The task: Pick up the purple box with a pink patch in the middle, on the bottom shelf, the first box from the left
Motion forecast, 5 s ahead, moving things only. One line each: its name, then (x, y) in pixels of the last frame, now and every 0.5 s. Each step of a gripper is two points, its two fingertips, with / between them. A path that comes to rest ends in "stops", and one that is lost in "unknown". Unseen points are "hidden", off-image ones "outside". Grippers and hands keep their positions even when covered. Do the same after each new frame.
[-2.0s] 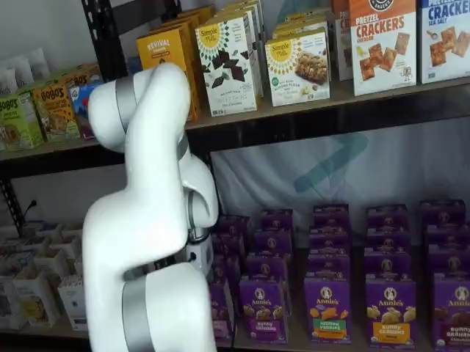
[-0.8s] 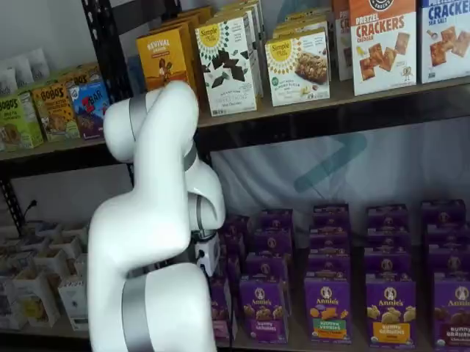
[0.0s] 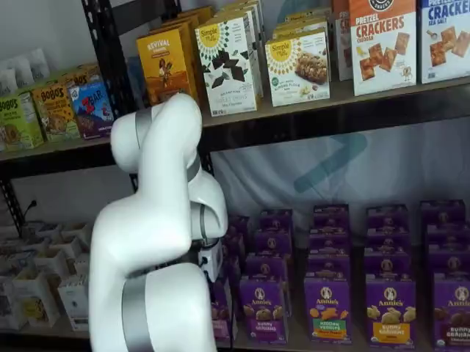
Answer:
gripper: (212, 300)/(220, 277) (210, 300)/(218, 278) (209, 296)/(217, 273) (209, 299)/(217, 277) (211, 301)/(218, 278) (211, 303)/(219, 280) (212, 302)/(217, 284) (212, 302)/(217, 286) (212, 301)/(216, 288) stops

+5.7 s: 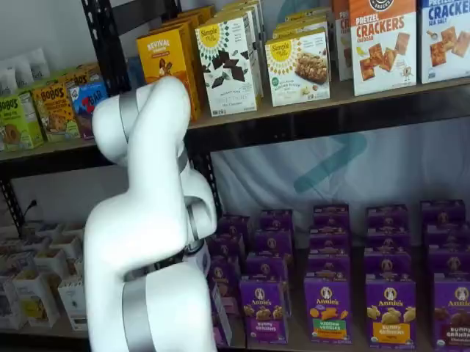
purple box with pink patch: (198, 314) (191, 316) (190, 315) (192, 314) (196, 312) (200, 310) (204, 308) (207, 307) (208, 312) (209, 316) (211, 316)
gripper: (204, 300)/(207, 290) (197, 300)/(200, 290) (195, 300)/(198, 289) (198, 299)/(201, 288) (207, 298)/(210, 289) (209, 294)/(212, 284) (211, 291)/(214, 282) (214, 293)/(217, 283) (214, 298)/(216, 288) (213, 303)/(216, 293) (216, 302)/(218, 292)

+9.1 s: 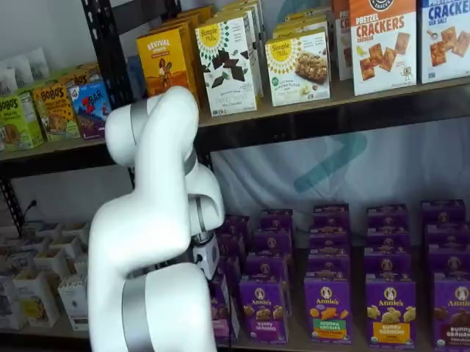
purple box with pink patch: (206, 307) (205, 308) (205, 308) (206, 308) (206, 308) (207, 305) (210, 299) (212, 292) (214, 280) (214, 266) (215, 252)
gripper: (213, 292)/(216, 283) (214, 293)/(217, 284) (213, 293)/(216, 284) (213, 293)/(216, 284) (213, 292)/(216, 283) (213, 293)/(216, 284) (212, 292)/(215, 283) (214, 278)/(218, 268) (215, 250)/(218, 241) (216, 235)/(219, 226) (216, 230)/(219, 220)

